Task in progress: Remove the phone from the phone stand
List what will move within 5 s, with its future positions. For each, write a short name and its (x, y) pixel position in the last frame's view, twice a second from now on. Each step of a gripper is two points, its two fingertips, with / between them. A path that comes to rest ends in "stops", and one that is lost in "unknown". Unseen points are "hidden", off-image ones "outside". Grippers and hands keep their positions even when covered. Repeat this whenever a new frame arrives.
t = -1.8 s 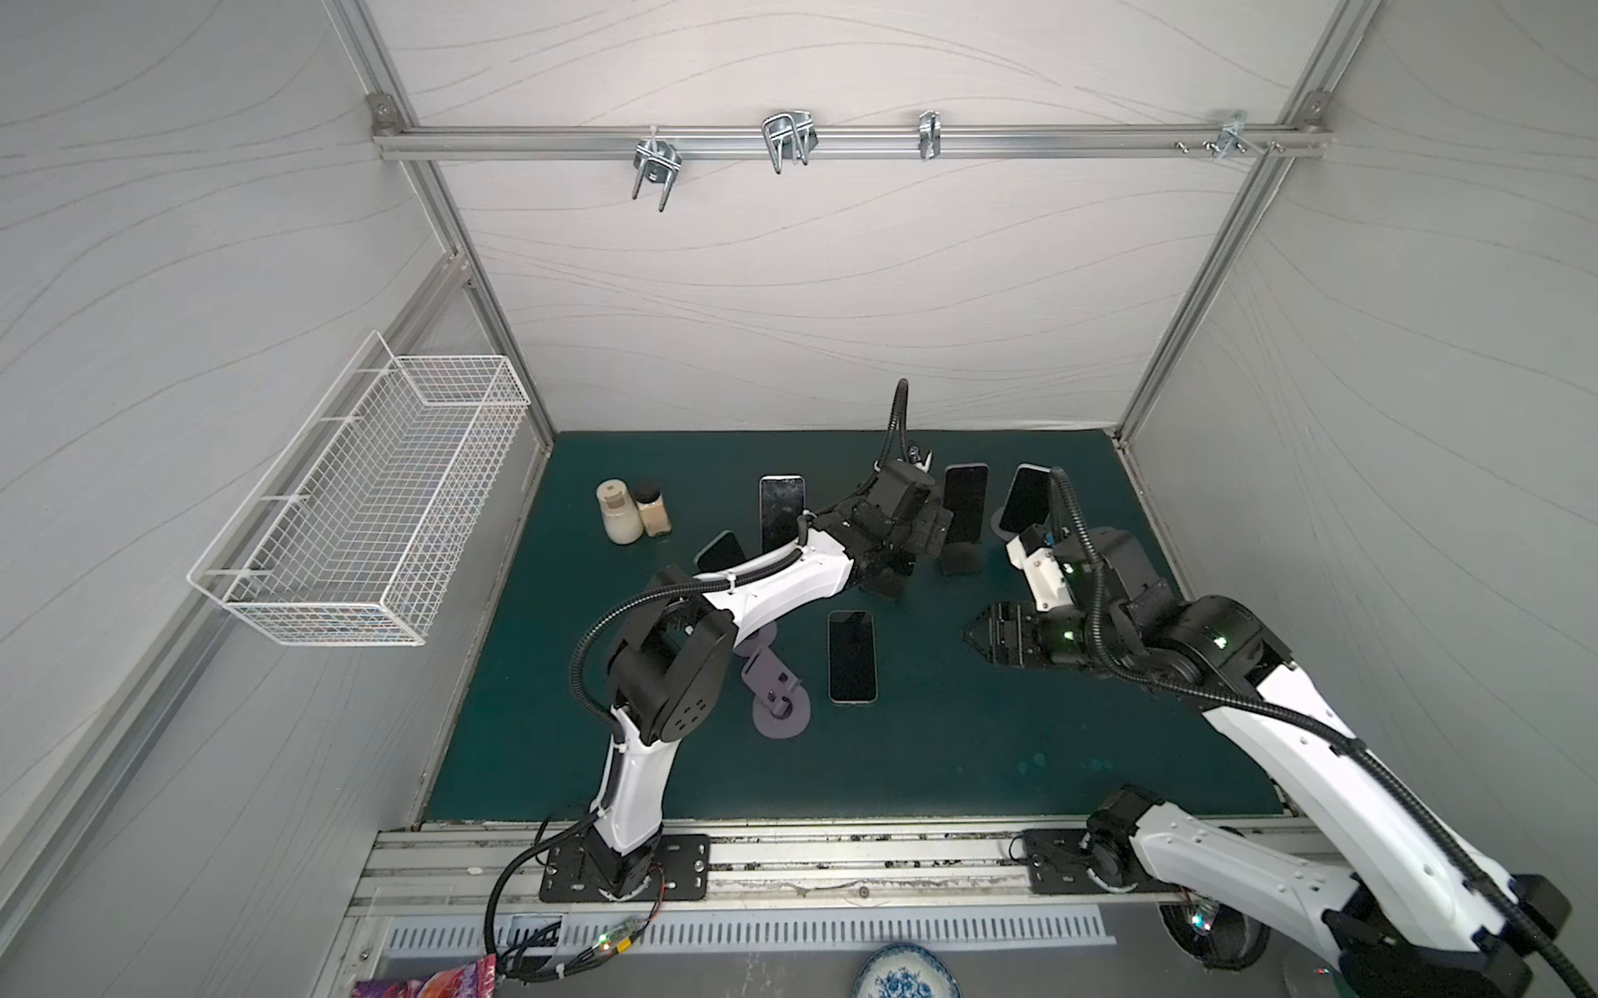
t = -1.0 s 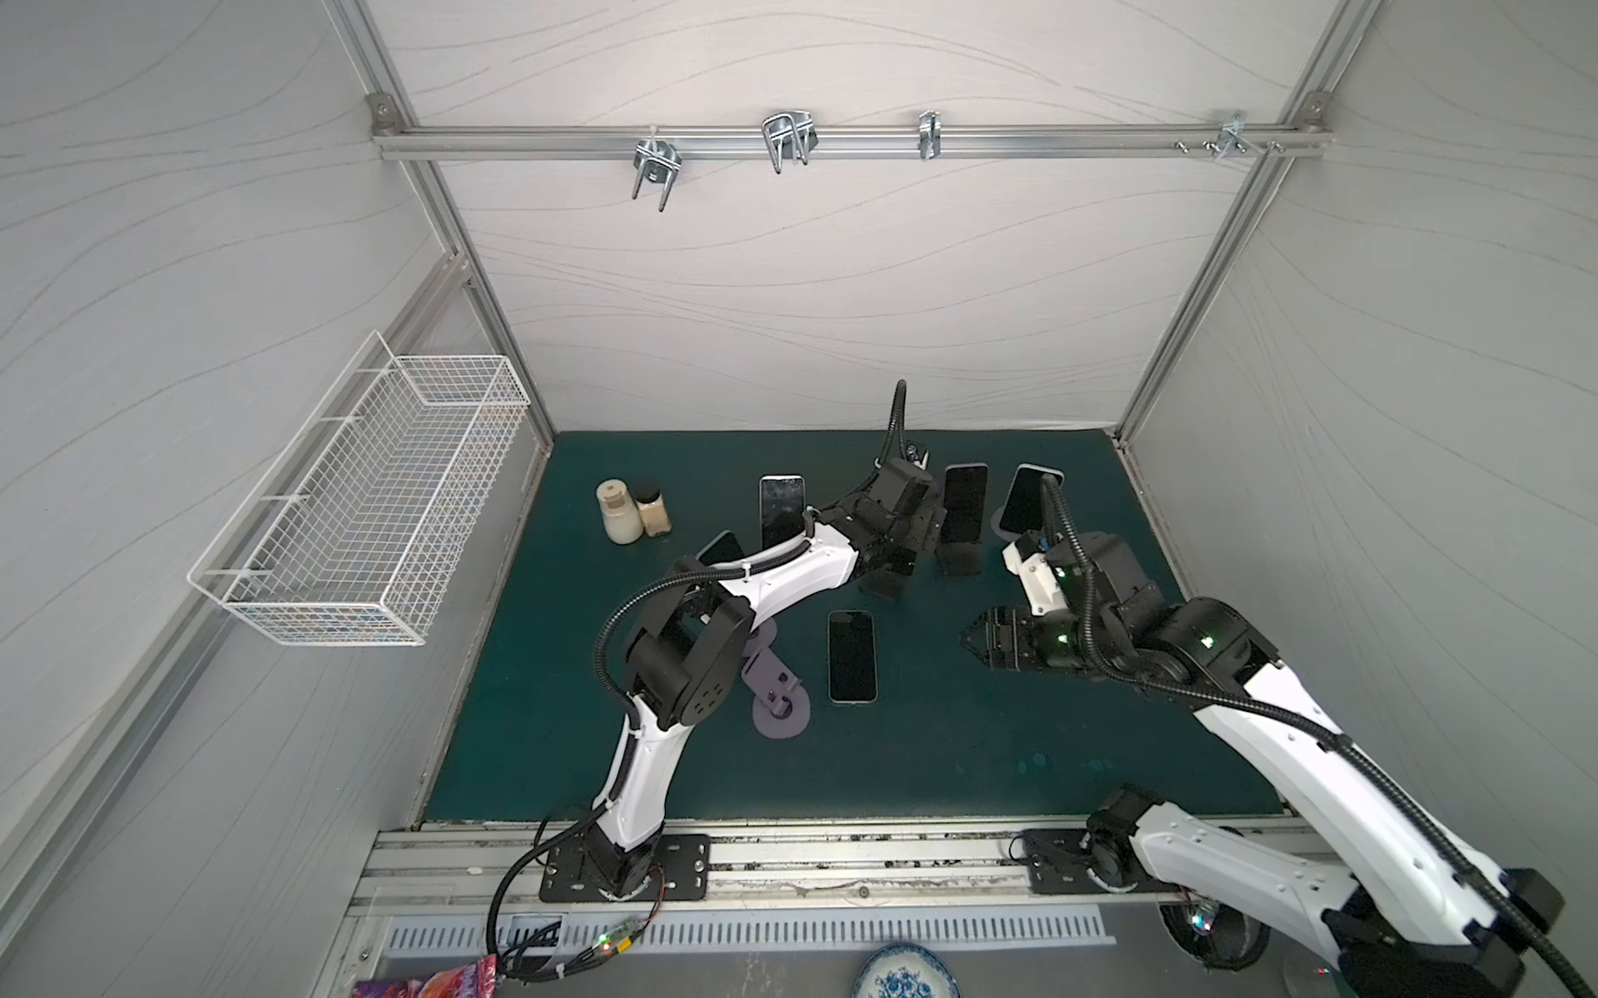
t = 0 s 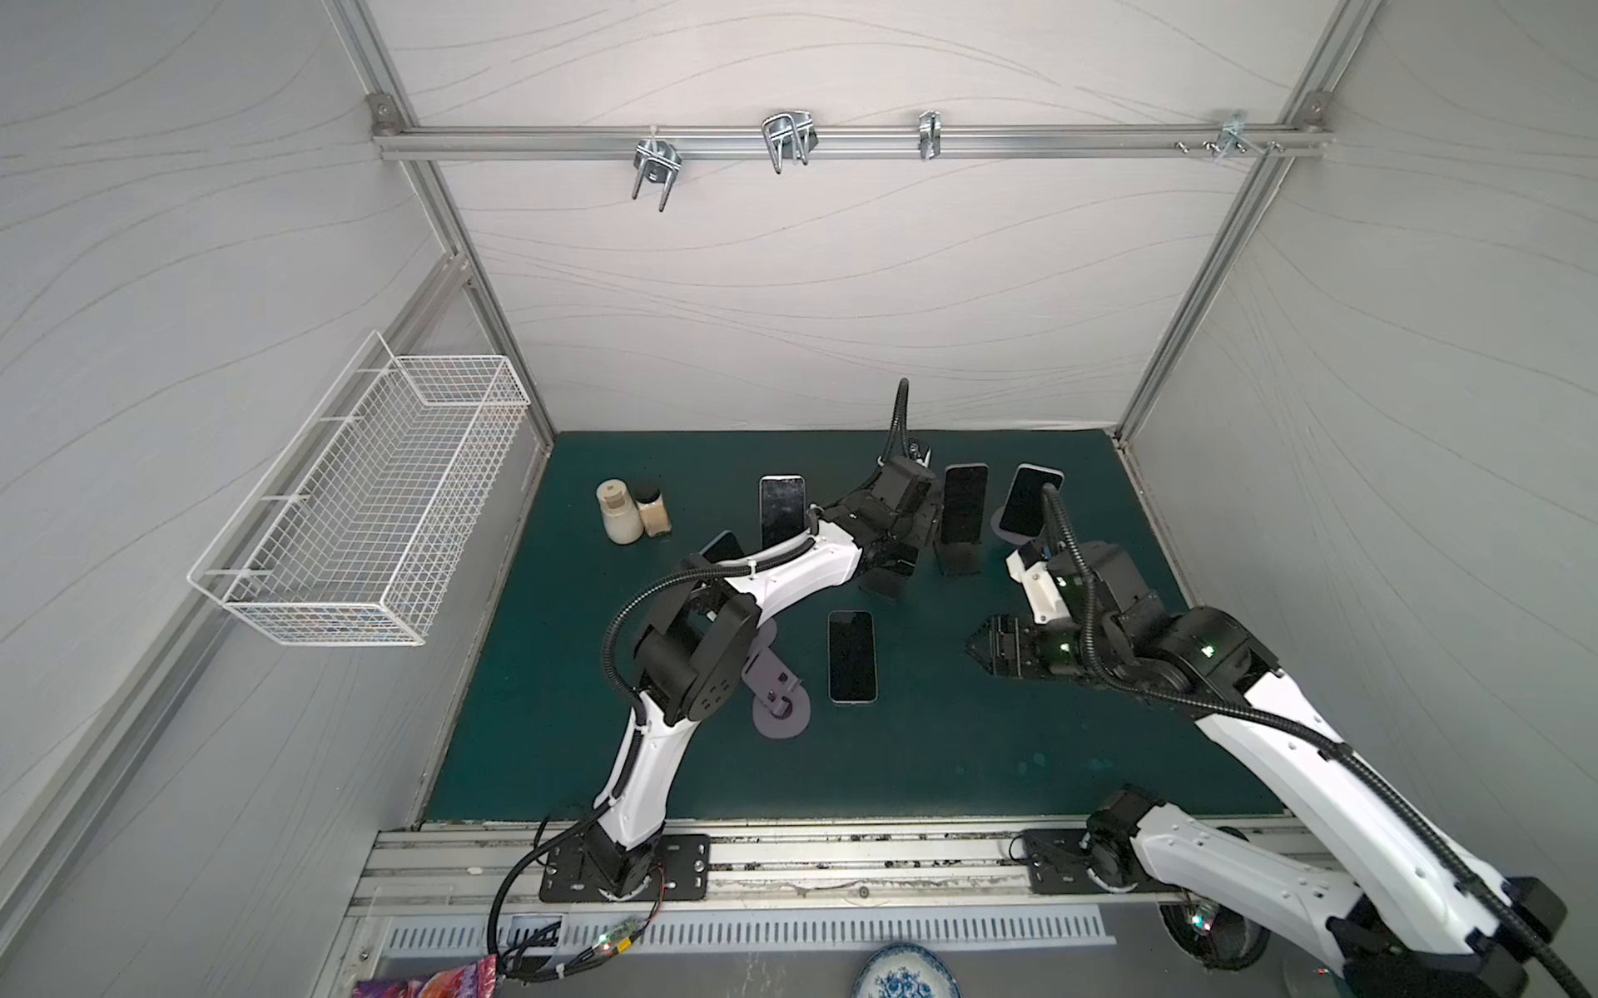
black phone with dark rim: (904, 524) (904, 524) (904, 524) (904, 524) (904, 522) (904, 518) (902, 515) (901, 517) (901, 540) (901, 576) (901, 611)
left gripper: (884, 516)/(926, 524) (884, 516)/(926, 524) (884, 516)/(926, 524) (884, 515)/(926, 522) (884, 511)/(926, 518) (884, 506)/(928, 513) (882, 502)/(927, 510) (880, 504)/(928, 512) (878, 526)/(928, 533) (877, 559)/(927, 566) (876, 591)/(926, 599)
right gripper: (969, 636)/(966, 651) (969, 636)/(966, 651) (969, 636)/(966, 651) (966, 638)/(964, 653) (966, 639)/(964, 654) (968, 640)/(965, 655) (973, 643)/(971, 658) (976, 642)/(974, 657) (977, 647)/(975, 662) (979, 657)/(977, 672) (981, 666)/(979, 681)

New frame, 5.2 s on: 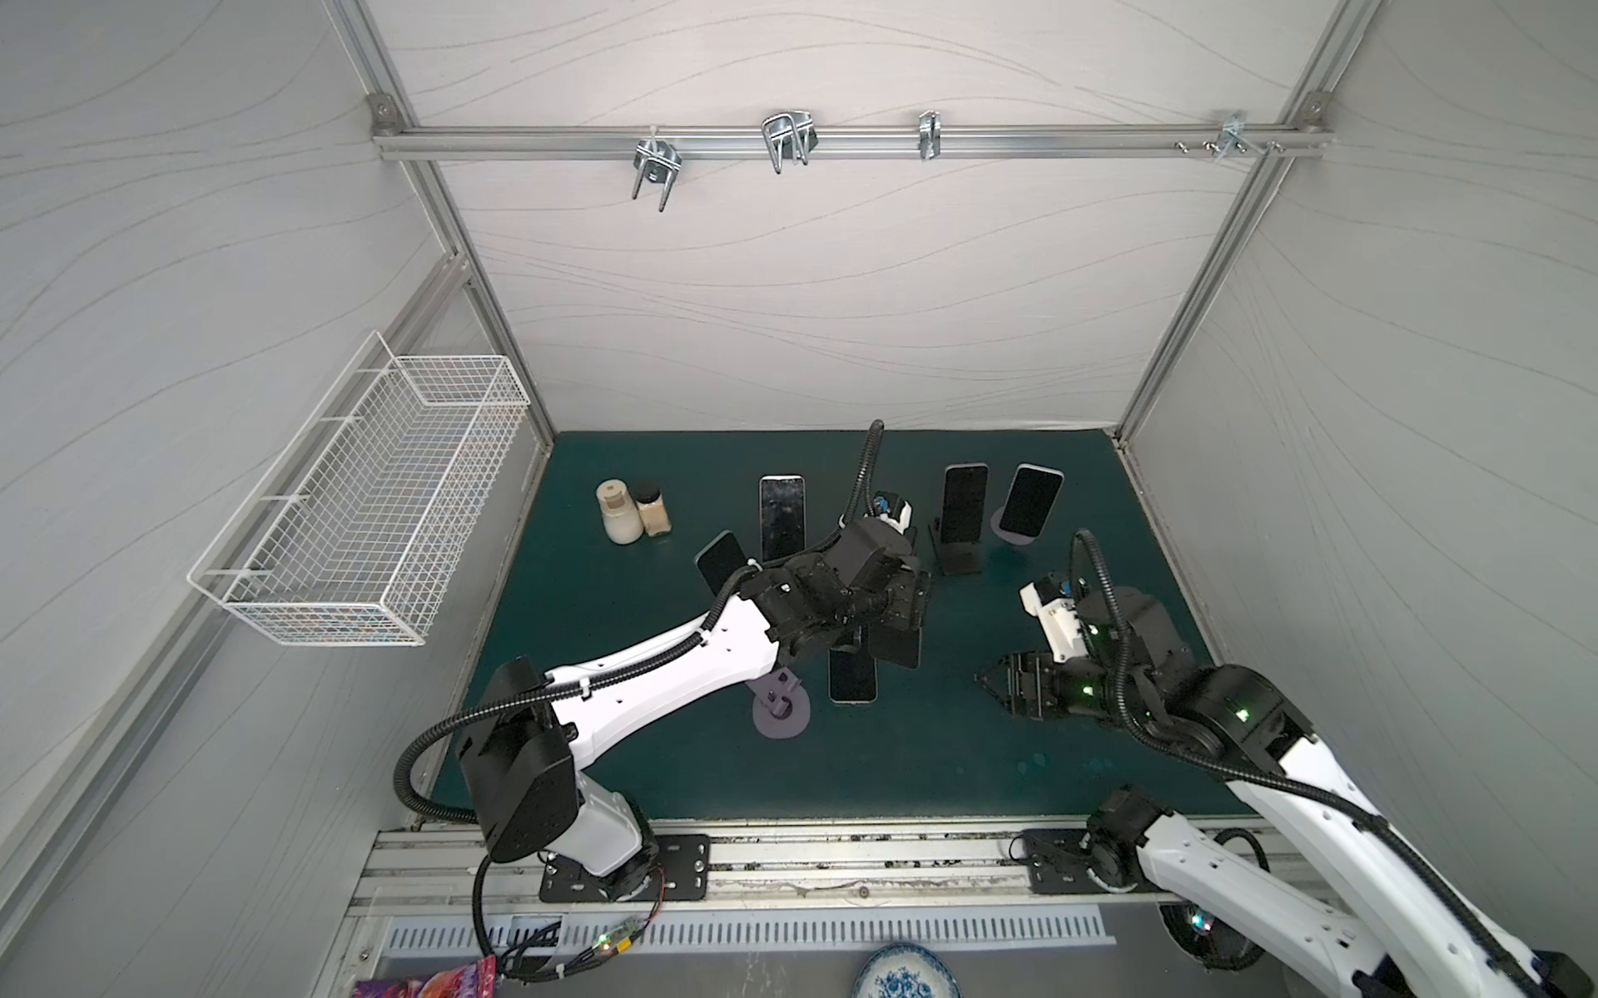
black phone with dark rim: (901, 619) (901, 641) (905, 656) stops
left gripper: (876, 599)/(926, 606) (876, 617)/(927, 624) (880, 628)/(934, 634) stops
right gripper: (981, 671)/(979, 686) (980, 677)/(978, 692) (979, 680)/(976, 695) (979, 682)/(976, 697) (979, 686)/(976, 701) (978, 691)/(976, 706) (977, 696)/(974, 711) stops

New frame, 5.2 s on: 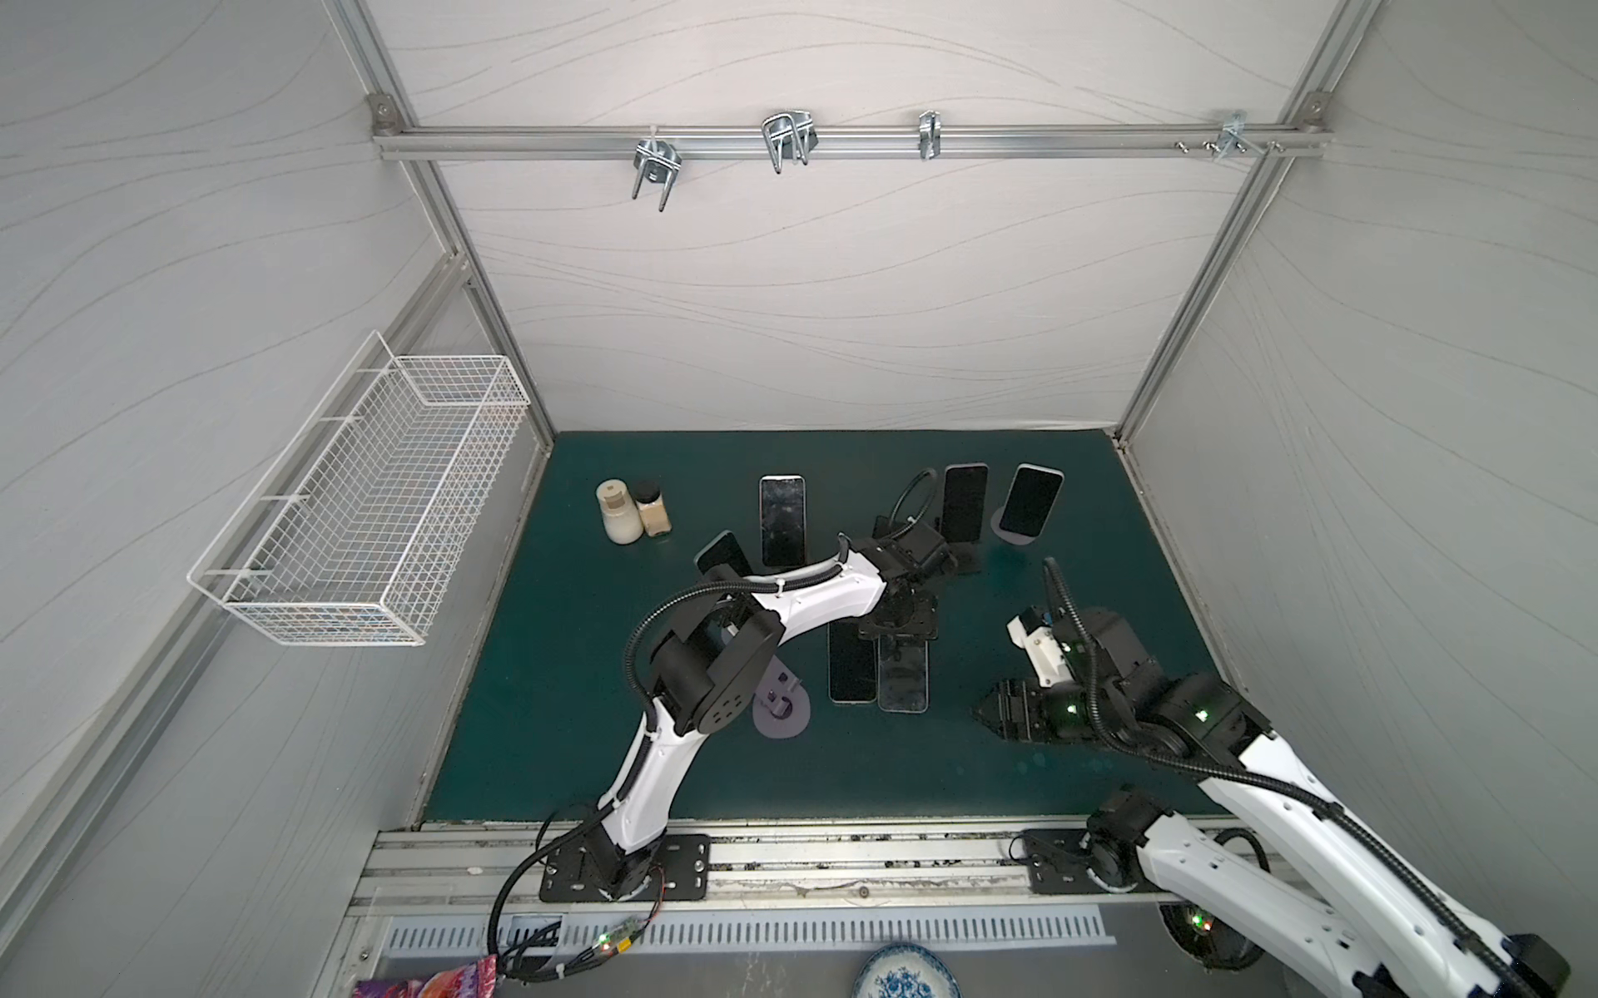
left gripper: (879, 636)/(931, 636) (879, 635)/(931, 635) (879, 632)/(931, 632) (879, 629)/(931, 629) (879, 629)/(931, 629) (878, 628)/(932, 628) (877, 627)/(934, 627) (872, 623)/(935, 623) (873, 604)/(937, 604) (864, 587)/(927, 588) (841, 591)/(903, 596)
right gripper: (976, 704)/(974, 719) (976, 704)/(974, 719) (975, 703)/(973, 718) (974, 700)/(971, 715) (974, 699)/(971, 714) (973, 699)/(971, 714) (972, 699)/(969, 714) (971, 698)/(969, 713) (970, 691)/(967, 706) (963, 666)/(961, 681) (959, 640)/(957, 655)

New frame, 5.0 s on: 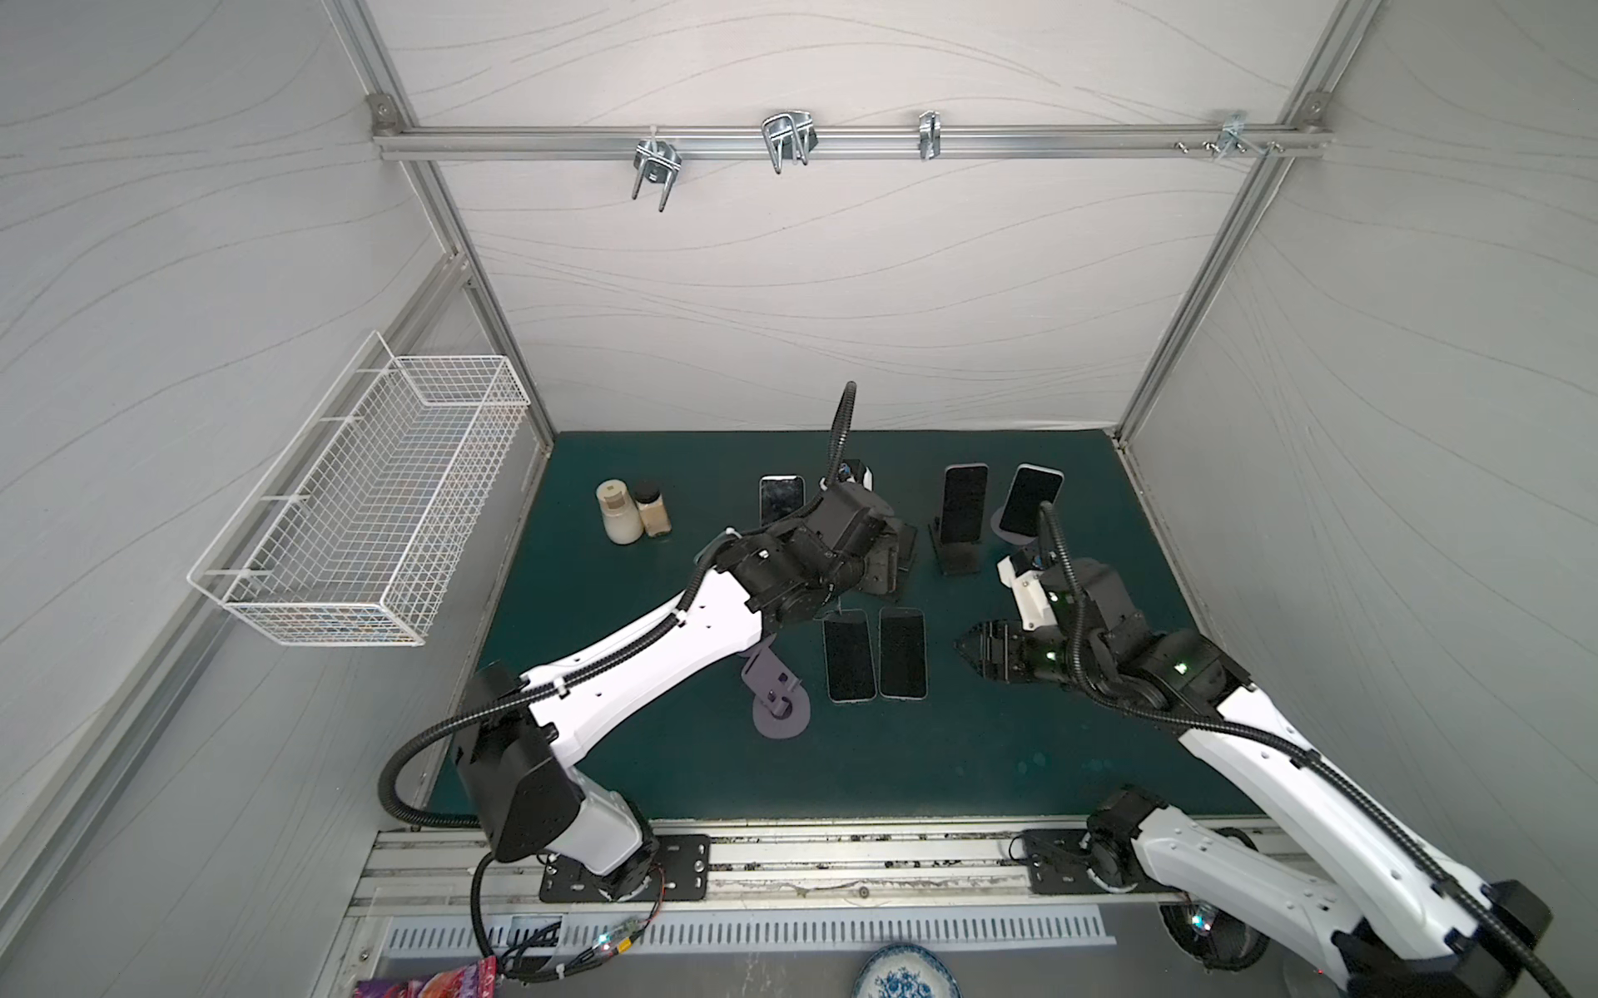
left gripper: (839, 591)/(901, 596) (764, 609)/(825, 615) (715, 629)/(775, 635) (672, 630)/(734, 632) (628, 629)/(690, 626) (649, 636)/(709, 642) stops
right gripper: (959, 639)/(956, 654) (945, 633)/(941, 652) (900, 630)/(895, 654) (846, 621)/(840, 645) (800, 610)/(793, 631) (762, 594)/(741, 618) (754, 588)/(726, 614) (752, 584)/(716, 611) stops

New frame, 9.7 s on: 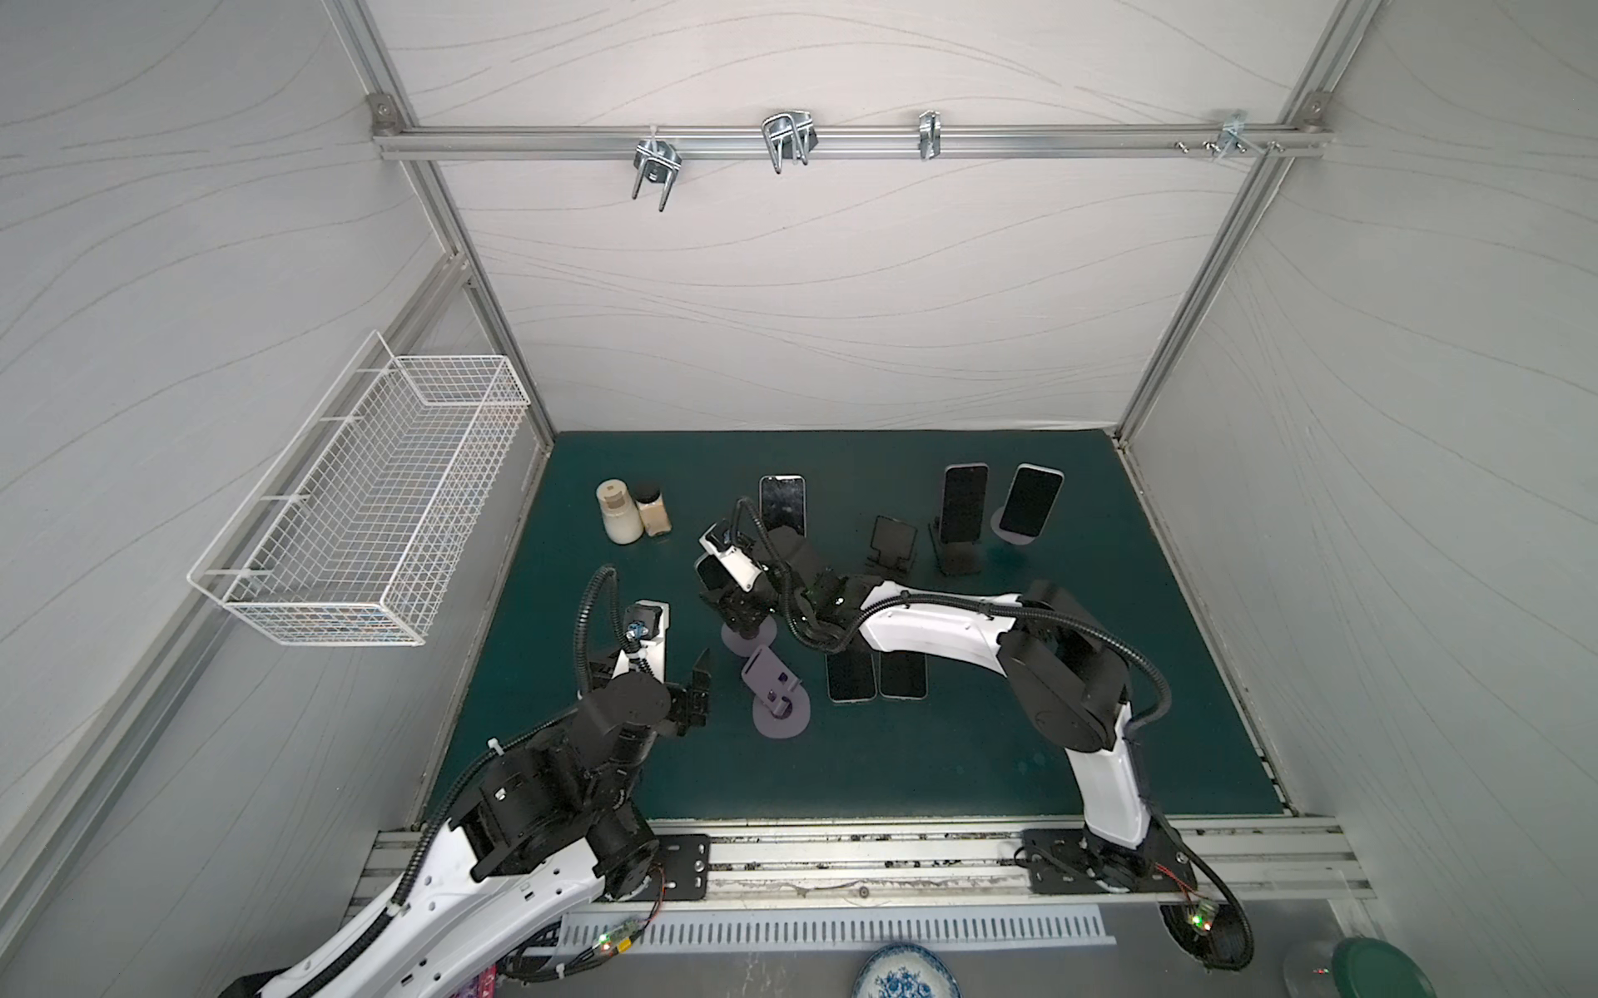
black phone with light rim: (729, 576) (729, 576) (731, 575) (736, 572) (752, 581) (775, 598) (804, 609) (822, 614) (834, 614) (864, 612) (894, 608)
left gripper: (649, 641)/(709, 649) (649, 641)/(709, 649) (649, 641)/(708, 649) (654, 641)/(713, 650) (672, 644)/(728, 657) (697, 648)/(748, 667) (727, 656)/(772, 676) (747, 656)/(791, 676) (764, 659)/(807, 679) (786, 657)/(827, 677) (806, 656)/(846, 676)
right gripper: (749, 581)/(714, 601) (751, 581)/(714, 601) (753, 580)/(717, 600) (760, 577)/(724, 597) (777, 586)/(738, 605) (800, 603)/(758, 621) (829, 616)/(787, 634) (846, 621)/(804, 639) (859, 621)/(816, 639) (890, 621)/(846, 637) (922, 618)/(877, 633)

